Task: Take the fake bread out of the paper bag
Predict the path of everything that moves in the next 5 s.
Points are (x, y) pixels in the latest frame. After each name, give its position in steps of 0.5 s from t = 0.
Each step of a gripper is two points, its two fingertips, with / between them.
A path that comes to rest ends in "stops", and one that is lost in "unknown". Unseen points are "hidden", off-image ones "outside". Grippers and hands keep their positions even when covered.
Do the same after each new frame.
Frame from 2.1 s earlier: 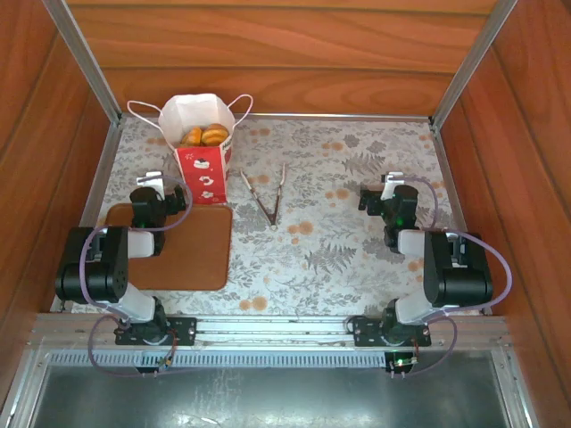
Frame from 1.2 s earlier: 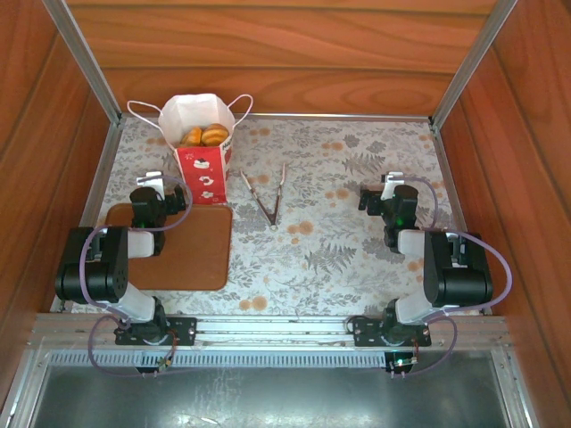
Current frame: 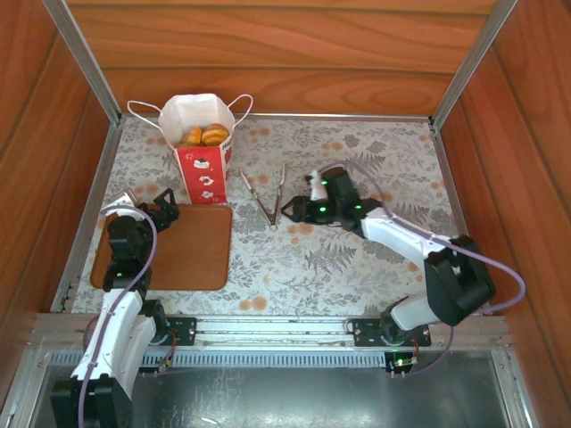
brown tray: (163, 246) (163, 246) (163, 246) (173, 252) (212, 249) (243, 234) (276, 226) (299, 220) (304, 216) stops
metal tongs: (268, 194) (268, 194) (268, 194) (268, 194) (276, 186) (302, 175) (321, 171) (328, 167) (326, 165) stops
red and white paper bag: (201, 149) (201, 149) (201, 149) (201, 149) (201, 148) (203, 142) (205, 139) stops
ridged fake croissant: (214, 137) (214, 137) (214, 137) (214, 137) (214, 137) (216, 130) (216, 126) stops
golden fake bread roll: (191, 140) (191, 140) (191, 140) (191, 140) (191, 140) (193, 134) (193, 130) stops
robot's left gripper: (146, 202)/(170, 190) (149, 214)/(171, 198) (142, 220)/(166, 203) (144, 222)/(167, 205) (141, 223)/(164, 205) (141, 223)/(165, 205) (142, 224)/(165, 206) (142, 223)/(165, 206) (148, 215)/(165, 204) (150, 201)/(167, 191) (153, 197)/(169, 188)
robot's right gripper: (282, 211)/(295, 213) (227, 236)/(239, 234) (227, 237)/(237, 236) (239, 235)/(240, 235) (271, 222)/(272, 222) (303, 215)/(304, 215) (337, 215)/(337, 215) (364, 217)/(364, 217) (364, 210)/(365, 210) (360, 190)/(370, 190) (347, 163)/(358, 163)

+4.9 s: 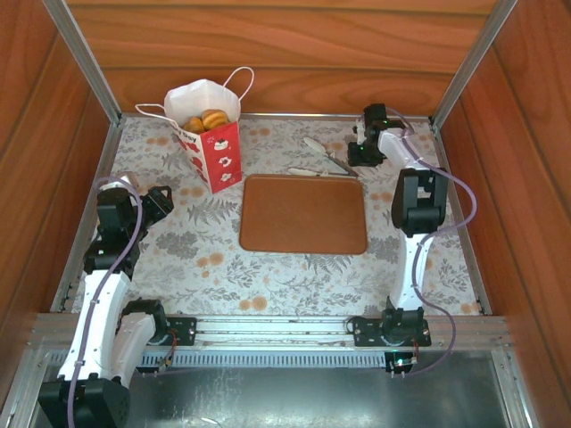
brown tray: (303, 214) (303, 214) (303, 214) (303, 214) (303, 214) (303, 214) (303, 214) (302, 193) stops
metal tongs: (324, 163) (324, 163) (331, 161) (378, 179) (388, 191) stops
robot's left gripper: (153, 198)/(169, 188) (153, 197)/(170, 188) (153, 199)/(170, 189) (154, 199)/(170, 190) (154, 199)/(171, 191) (156, 200)/(173, 192) (156, 200)/(173, 192) (155, 192)/(172, 183) (155, 181)/(173, 174) (158, 174)/(172, 168) (155, 159)/(168, 149)
robot's right gripper: (350, 163)/(361, 163) (338, 162)/(349, 162) (349, 169)/(356, 169) (395, 195)/(401, 196) (395, 213)/(405, 216) (362, 222)/(372, 225) (361, 218)/(364, 219) (360, 203)/(360, 203) (361, 195)/(362, 195) stops

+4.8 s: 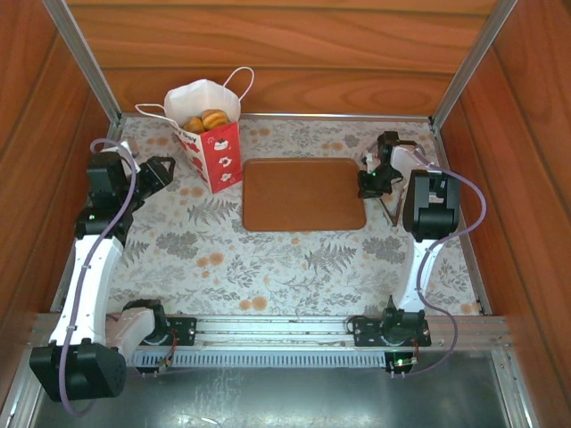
red and white paper bag: (207, 136) (207, 136) (207, 136) (207, 136) (207, 136) (207, 136) (207, 136) (198, 149) (181, 176) (179, 180) (179, 180)
ridged fake croissant: (214, 122) (214, 122) (214, 122) (214, 122) (214, 122) (214, 122) (214, 122) (208, 136) (197, 166) (196, 171) (197, 171)
golden fake bread roll: (194, 128) (194, 128) (194, 128) (194, 128) (194, 128) (194, 128) (194, 128) (187, 142) (175, 167) stops
robot's left gripper: (160, 167)/(173, 160) (155, 156)/(167, 146) (154, 155)/(167, 144) (146, 127)/(157, 109) (156, 111)/(161, 97) (159, 107)/(162, 97) (163, 100)/(164, 96) (150, 98)/(150, 96) (132, 120)/(133, 119) (141, 145)/(142, 142) (142, 137)/(143, 130)
robot's right gripper: (359, 196)/(362, 197) (360, 198)/(363, 199) (358, 202)/(363, 203) (331, 151)/(340, 155) (269, 108)/(278, 115) (245, 83)/(252, 89) (243, 78)/(245, 80) (235, 88)/(235, 88) (202, 135)/(203, 135) (203, 144)/(210, 145) (207, 135)/(214, 137)

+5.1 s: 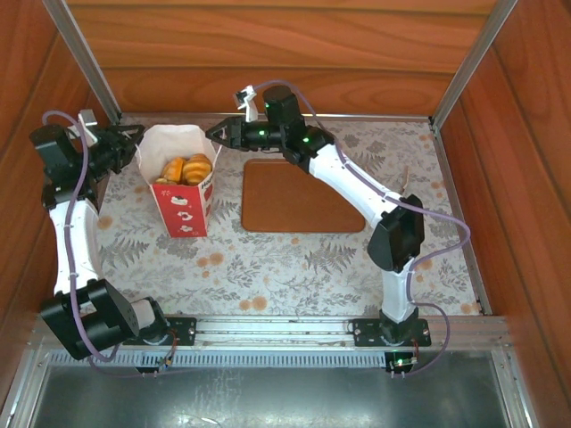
red and white paper bag: (179, 180) (179, 180) (180, 180) (180, 180) (182, 180) (166, 175) (151, 178) (161, 184) (174, 192) (177, 194) (178, 196)
ridged fake croissant: (197, 171) (197, 171) (198, 171) (198, 171) (199, 171) (180, 168) (163, 171) (172, 178) (193, 189) (202, 194) (209, 200)
golden fake bread roll: (174, 171) (174, 171) (174, 171) (175, 171) (174, 171) (154, 165) (138, 167) (155, 171) (181, 180) (189, 185) (193, 190)
robot's left gripper: (141, 134)/(142, 127) (139, 129)/(140, 122) (139, 125)/(139, 120) (138, 123)/(139, 119) (135, 122)/(136, 121) (122, 105)/(123, 105) (109, 117)/(109, 117) (162, 123)/(162, 123) (185, 129)/(185, 129) (211, 149)/(211, 149) (216, 163)/(216, 163)
robot's right gripper: (207, 135)/(214, 137) (205, 135)/(211, 138) (208, 135)/(214, 137) (211, 132)/(217, 134) (215, 134)/(216, 134) (210, 131)/(210, 131) (195, 154)/(196, 154) (228, 172)/(228, 172) (238, 182)/(239, 183) (252, 196)/(254, 198) (310, 201)/(318, 205)

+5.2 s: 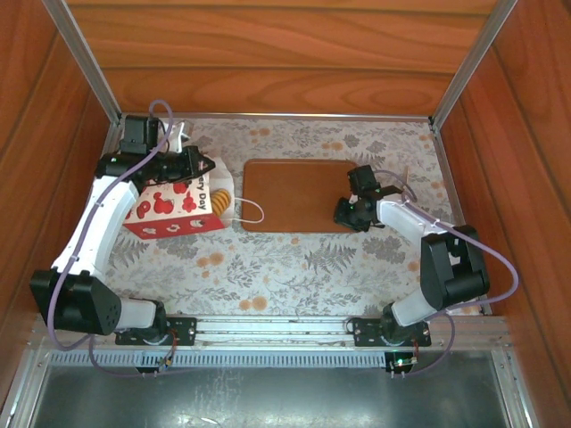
metal tongs: (390, 195) (390, 195) (390, 195) (390, 195) (390, 195) (390, 195) (390, 195) (391, 195) (398, 183) (385, 175) (326, 197)
ridged fake croissant: (214, 203) (215, 210) (215, 211) (215, 213) stops
robot's right gripper: (334, 219)/(342, 223) (346, 227)/(354, 230) (356, 224)/(364, 226) (379, 203)/(403, 208) (380, 210)/(406, 211) (378, 210)/(403, 209) (379, 208)/(401, 208) (380, 208)/(400, 208) (383, 202)/(398, 203) (381, 190)/(396, 192) (317, 203)/(328, 201)

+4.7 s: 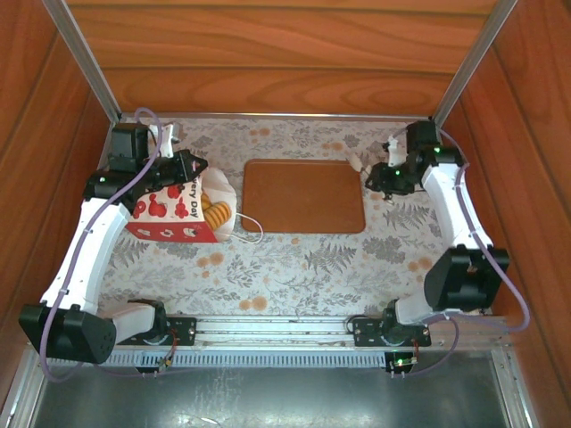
metal tongs: (374, 176) (294, 210) (263, 218) (248, 222) (244, 223) (242, 223) (241, 224) (263, 222) (304, 219) (331, 216) (330, 212)
ridged fake croissant: (214, 216) (213, 218) (213, 218) (213, 219) (214, 220) (214, 220) (215, 221) (237, 215) (287, 208) (318, 205) (317, 207)
robot's right gripper: (365, 185)/(380, 187) (298, 224)/(307, 217) (277, 236)/(281, 220) (267, 227)/(266, 210) (268, 230)/(265, 213) (260, 227)/(258, 210) (266, 227)/(265, 213) (293, 236)/(297, 221) (336, 234)/(350, 228) (330, 231)/(348, 228) (335, 220)/(351, 212)

